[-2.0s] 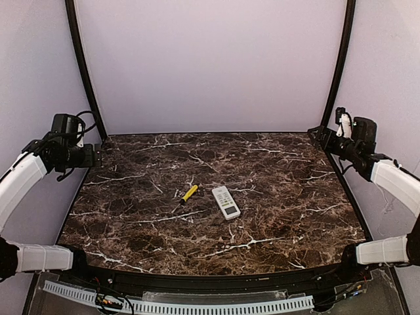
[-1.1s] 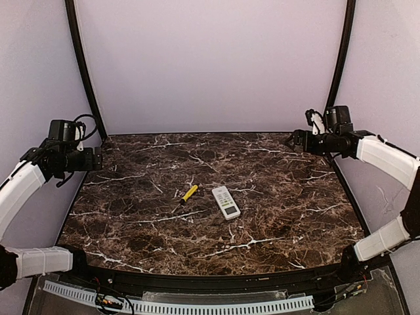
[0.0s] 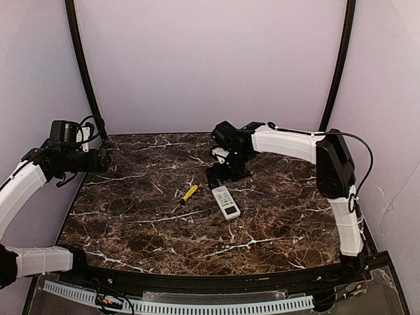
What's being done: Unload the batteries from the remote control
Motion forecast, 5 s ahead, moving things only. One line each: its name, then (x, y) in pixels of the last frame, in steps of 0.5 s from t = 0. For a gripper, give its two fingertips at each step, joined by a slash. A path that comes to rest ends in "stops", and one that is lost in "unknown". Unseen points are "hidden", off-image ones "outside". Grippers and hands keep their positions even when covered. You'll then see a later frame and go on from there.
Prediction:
white remote control: (226, 202) (226, 202) (226, 202) (227, 202) (231, 190) (236, 172) (241, 161) (238, 147) (232, 141) (232, 143) (231, 145)
robot's left gripper: (88, 160)/(110, 160) (88, 160)/(110, 160) (88, 160)/(110, 160) (88, 160)/(110, 160) (89, 161)/(110, 161) (93, 158)/(115, 157) (113, 149)/(128, 146) (147, 150)/(154, 147) (180, 160)/(186, 159) (212, 162)/(215, 163) (226, 165)/(226, 165)
robot's right gripper: (211, 188)/(233, 181) (211, 198)/(233, 189) (213, 200)/(233, 191) (216, 199)/(231, 193) (218, 197)/(231, 191) (224, 164)/(238, 160) (234, 150)/(247, 150) (237, 132)/(245, 136) (236, 125)/(239, 130) (236, 127)/(238, 132) (233, 131)/(233, 136)

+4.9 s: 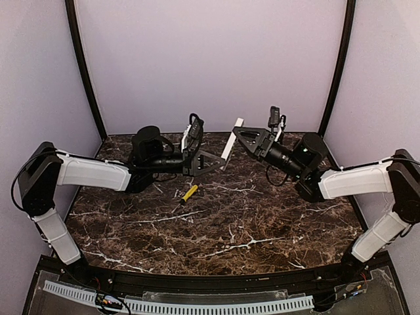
white remote control: (232, 144) (228, 146) (229, 152) (224, 151) (213, 156) (206, 171) (207, 176) (209, 179) (209, 180) (210, 180) (214, 169)
white battery cover: hidden hidden hidden (233, 135) (226, 142) (223, 162) (223, 168) (224, 172) (225, 174) (227, 174) (231, 165)
robot's left gripper: (224, 163)/(224, 163) (228, 165)/(228, 165) (227, 170)/(228, 171) (219, 165)/(223, 169) (201, 166)/(209, 175) (193, 174)/(199, 189) (192, 176)/(197, 192) (194, 181)/(199, 197) (194, 183)/(199, 199) (192, 177)/(201, 204) (179, 151)/(195, 173)
robot's right gripper: (235, 129)/(235, 134) (231, 132)/(232, 135) (227, 134)/(230, 139) (236, 133)/(246, 137) (246, 137)/(259, 147) (233, 152)/(242, 165) (219, 167)/(228, 178) (216, 177)/(222, 183) (217, 181)/(218, 183) (219, 183)/(221, 185) (226, 167)/(228, 169)

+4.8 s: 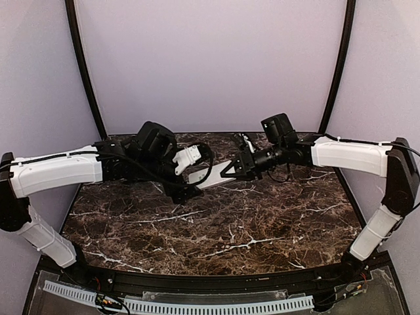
white remote control: (213, 175) (216, 156) (215, 141) (208, 137) (201, 139) (196, 142) (194, 146) (194, 150) stops
white battery cover: (229, 170) (234, 154) (234, 142) (228, 139) (220, 141) (215, 144) (213, 147) (213, 151) (213, 154) stops
robot's left gripper: (188, 165)/(200, 192) (168, 137)/(183, 145) (177, 139)/(180, 134) (182, 138)/(179, 132) (190, 145)/(188, 140) (191, 146)/(190, 142) (191, 147)/(191, 145) (191, 151)/(191, 149) stops
robot's right gripper: (222, 175)/(224, 176) (229, 155)/(230, 156) (226, 141)/(227, 142) (220, 143)/(220, 145) (213, 147)/(213, 148) (206, 147)/(206, 148) (205, 149)/(205, 151) (205, 145)/(209, 150) (211, 149)/(219, 153) (209, 151)/(216, 155) (207, 153)/(214, 157)

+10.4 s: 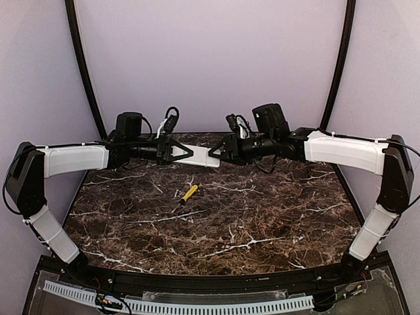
white remote control: (196, 156) (195, 156) (195, 156) (195, 156) (194, 157) (191, 160) (190, 160) (190, 160) (190, 160) (189, 161) (186, 162)
white battery cover: (213, 157) (213, 159) (213, 159) (212, 159) (211, 160) (208, 164) (207, 164) (207, 164) (207, 164) (209, 164) (217, 167)
robot's left gripper: (192, 156)/(192, 154) (192, 156)/(193, 155) (192, 157)/(192, 156) (192, 156)/(193, 155) (189, 156)/(191, 155) (186, 159)/(188, 158) stops
robot's right gripper: (209, 154)/(218, 158) (207, 157)/(216, 160) (209, 158)/(216, 160) (210, 158)/(217, 159) (208, 158)/(215, 160) (212, 166)/(216, 167) (205, 165)/(219, 168) (202, 168)/(217, 171) (202, 168)/(212, 170) (203, 168)/(212, 169) (210, 172)/(218, 173)

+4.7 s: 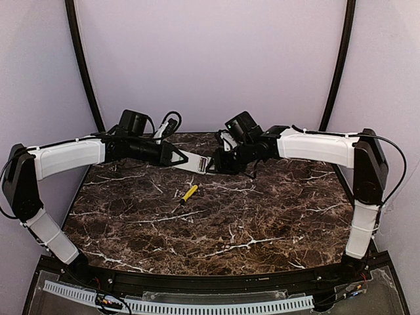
white remote control: (187, 161) (186, 162) (185, 163) (186, 163) (187, 165) (187, 165) (188, 166) (195, 163) (202, 158) stops
white battery cover: (211, 165) (223, 170) (240, 176) (260, 185) (266, 192) stops
robot's left gripper: (185, 160)/(187, 160) (183, 161)/(186, 160) (183, 162)/(186, 162) (184, 163)/(187, 163) (185, 164)/(187, 164) (185, 165)/(187, 165) (186, 165)/(188, 165) (192, 163)/(194, 162) (200, 158)/(200, 157) stops
robot's right gripper: (207, 170)/(216, 171) (212, 173)/(221, 173) (240, 180)/(249, 180) (257, 187)/(266, 187) (264, 193)/(273, 193) (263, 196)/(276, 195) (265, 187)/(286, 186) (257, 169)/(275, 172) (238, 162)/(246, 164) (221, 162)/(226, 162) (218, 160)/(220, 160)

